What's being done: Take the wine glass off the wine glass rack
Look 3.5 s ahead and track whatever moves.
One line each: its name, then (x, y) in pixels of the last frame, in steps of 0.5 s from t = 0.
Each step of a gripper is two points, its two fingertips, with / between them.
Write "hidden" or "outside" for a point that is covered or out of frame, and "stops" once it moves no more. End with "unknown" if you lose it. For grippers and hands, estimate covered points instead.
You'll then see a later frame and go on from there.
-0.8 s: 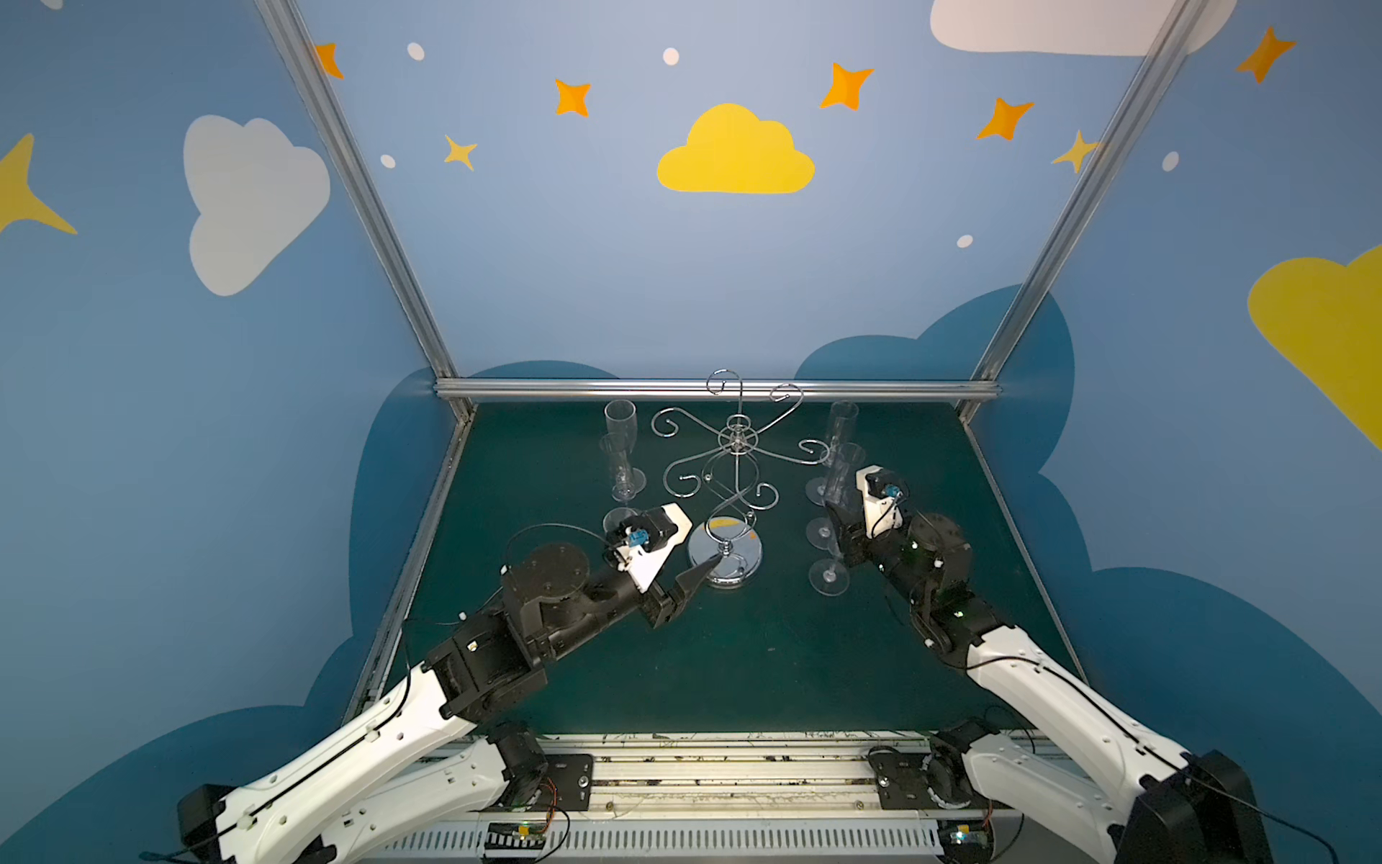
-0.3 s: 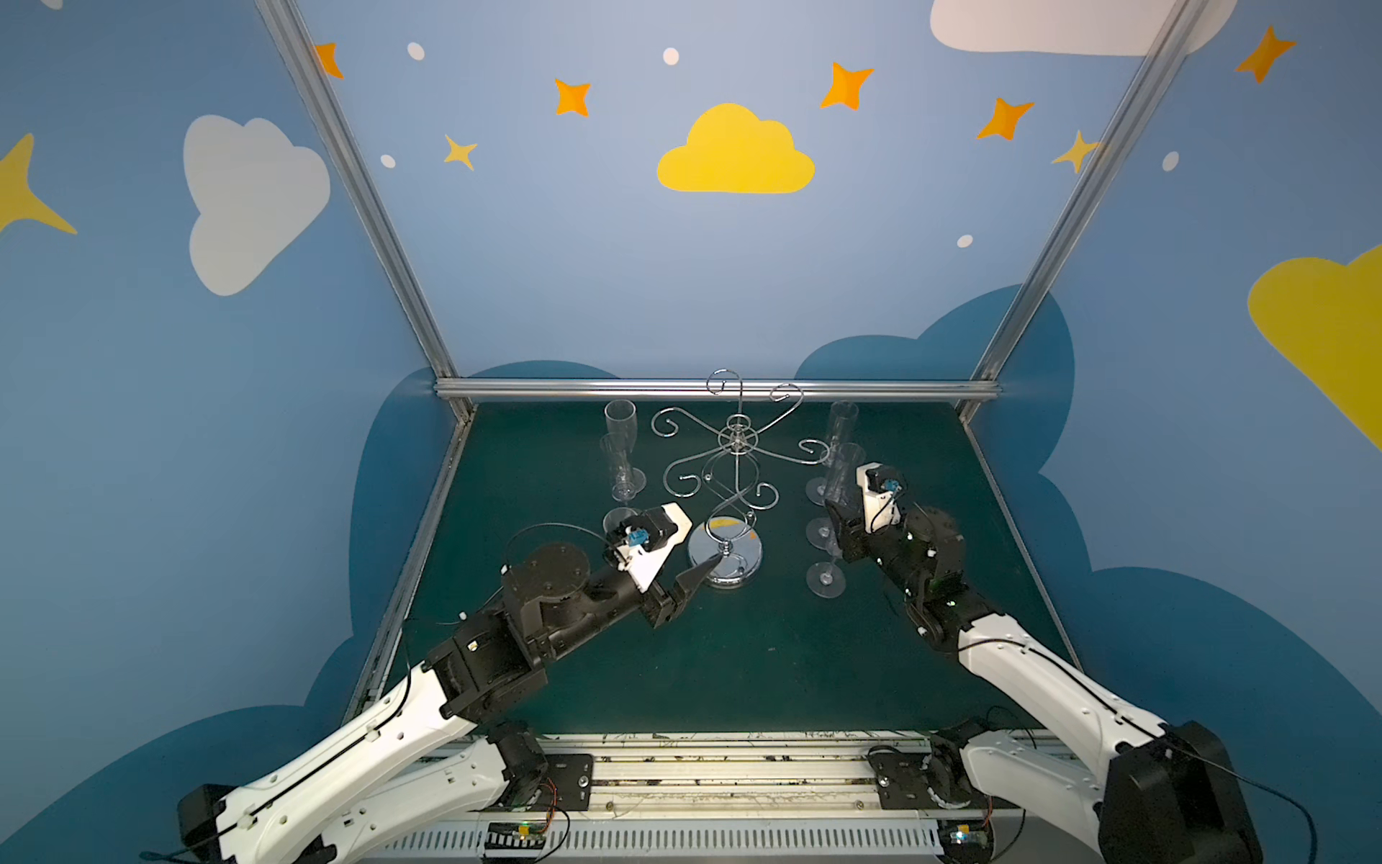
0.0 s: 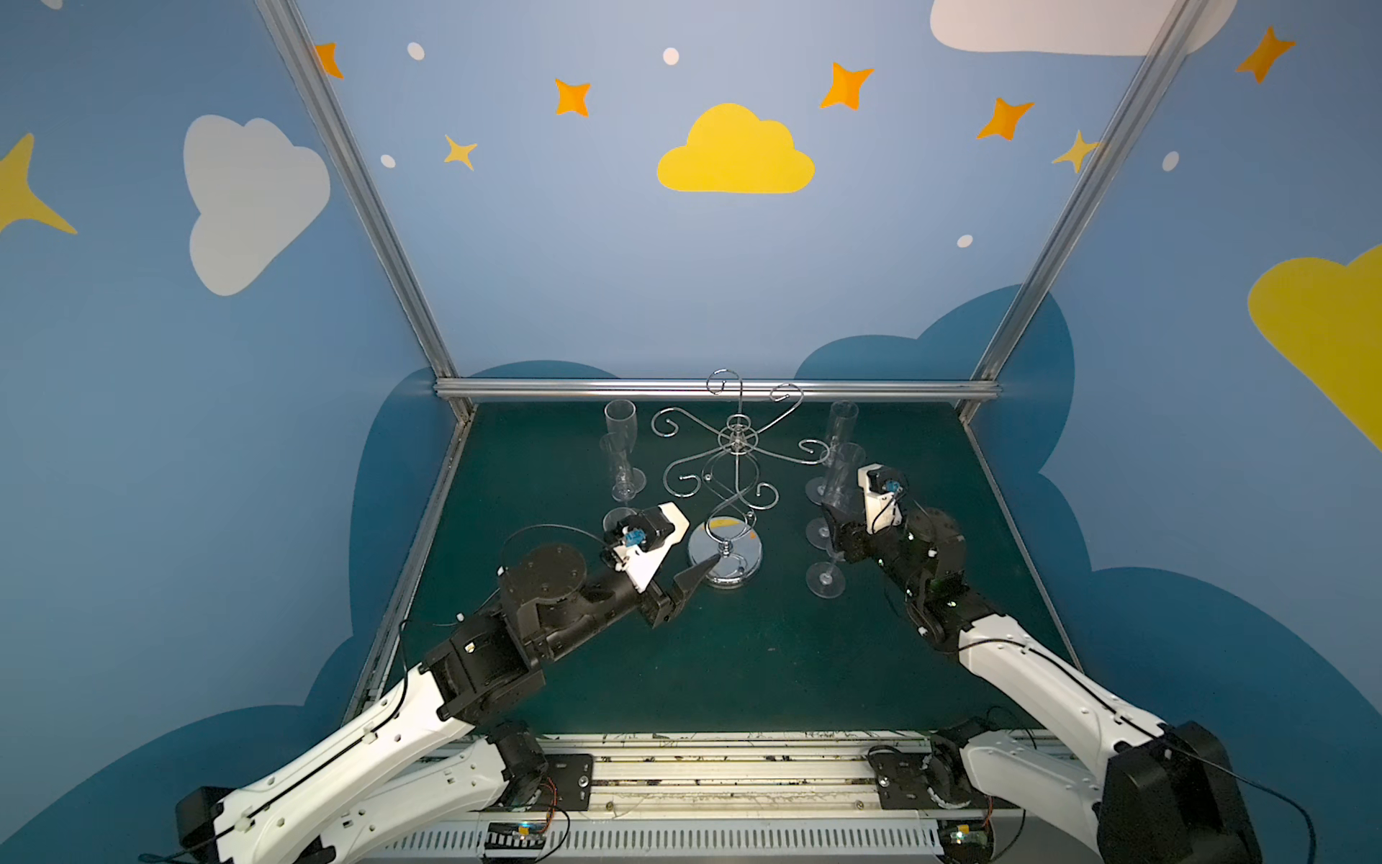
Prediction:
left gripper: (674, 512)/(723, 553) (663, 508)/(717, 551) (606, 487)/(673, 518) (493, 446)/(568, 448) (470, 514)/(534, 508) (503, 534)/(554, 531) (525, 534)/(577, 531) (525, 534)/(577, 531)
right gripper: (823, 508)/(868, 499) (829, 512)/(883, 497) (848, 512)/(908, 495) (892, 459)/(962, 453) (908, 517)/(966, 515) (876, 517)/(928, 517) stops

